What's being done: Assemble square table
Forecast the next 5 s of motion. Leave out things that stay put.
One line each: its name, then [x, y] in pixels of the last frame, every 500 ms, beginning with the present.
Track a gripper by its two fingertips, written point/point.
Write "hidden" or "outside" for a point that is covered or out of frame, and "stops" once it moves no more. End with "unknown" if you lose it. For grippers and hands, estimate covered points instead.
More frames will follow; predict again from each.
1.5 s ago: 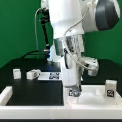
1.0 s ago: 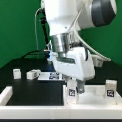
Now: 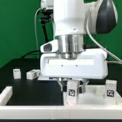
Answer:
gripper: [67, 92]/[80, 93] [70, 91]/[76, 93] [75, 92]/[74, 95] [71, 90]/[77, 94] [65, 91]/[80, 93] [65, 91]/[77, 91] [66, 90]/[73, 92] [71, 89]/[70, 93] [72, 89]/[69, 93] [74, 86]/[68, 94] [79, 75]/[74, 83]

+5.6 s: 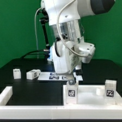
white square tabletop: [90, 98] [90, 98] [90, 98] [90, 98] [90, 98] [90, 98] [90, 98] [90, 98] [90, 98] [90, 98] [83, 90]
white table leg: [72, 92] [72, 92] [72, 92] [72, 92] [72, 92] [72, 92] [72, 92] [72, 92] [72, 92] [72, 92] [74, 82]
white table leg: [110, 92] [110, 92] [110, 92] [110, 92] [110, 92] [110, 92] [110, 92] [110, 92] [110, 92] [110, 92] [105, 81]
gripper: [79, 76]/[74, 83] [83, 69]/[79, 76] [94, 68]/[92, 74] [93, 70]/[92, 75] [84, 76]/[87, 81] [84, 77]/[87, 83] [83, 85]/[86, 93] [84, 88]/[85, 92] [84, 89]/[84, 90] [84, 89]/[84, 90] [61, 84]/[61, 85]

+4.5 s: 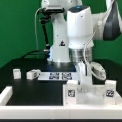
white square tabletop: [90, 98] [83, 90] [77, 83] [74, 84] [73, 87] [76, 90] [71, 90] [68, 91] [73, 93] [87, 97] [91, 97]
white table leg: [72, 92] [74, 82] [78, 74] [87, 75] [92, 78] [99, 79] [93, 77] [86, 77] [84, 79] [97, 80] [102, 81]
white table leg: [110, 92] [105, 81] [101, 71] [95, 71] [85, 73] [78, 73] [65, 73] [55, 75] [53, 78] [67, 79] [70, 79]
gripper: [84, 89]/[84, 90] [61, 84]/[61, 85] [61, 79]/[62, 79] [50, 82]/[52, 82] [51, 85]/[52, 85] [57, 91]/[58, 91] [64, 94]/[64, 94] [71, 97]/[71, 96] [75, 98]/[74, 98] [89, 104]/[89, 103] [94, 105]/[93, 104]

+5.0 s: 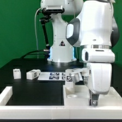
gripper: [94, 105]/[93, 104] [94, 106]/[92, 103] [95, 107]/[91, 102] [94, 99]/[90, 95] [81, 68]/[80, 67] [70, 64]/[75, 64] [40, 51]/[52, 52] [32, 53]/[50, 53] [16, 66]/[33, 66] [19, 69]/[32, 70] [22, 69]/[33, 70]

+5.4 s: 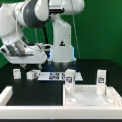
white table leg: [33, 74] [33, 74] [33, 74] [33, 74] [33, 74] [33, 75] [34, 64] [38, 59] [51, 49] [68, 44] [83, 47]
gripper: [28, 69]/[38, 69] [27, 67]/[37, 67] [28, 71]/[38, 72] [28, 72]/[38, 73] [29, 72]/[35, 73] [30, 72]/[34, 72] [30, 62]/[35, 62] [35, 56]/[40, 56] [52, 44]/[59, 43] [56, 43]/[63, 42] [83, 39]/[92, 39]

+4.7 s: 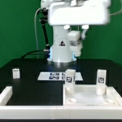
white table leg: [75, 43] [88, 49] [101, 55] [110, 61] [117, 67] [119, 72] [118, 75] [110, 78] [107, 80] [110, 82] [113, 81]
gripper: [70, 40]/[78, 40] [85, 40]/[93, 40] [98, 50]/[107, 51] [112, 55]/[121, 57] [114, 63]/outside [118, 65]/outside [117, 73]/outside [103, 72]/[112, 73] [102, 76]/[111, 76] [104, 77]/[112, 77] [96, 74]/[105, 73]

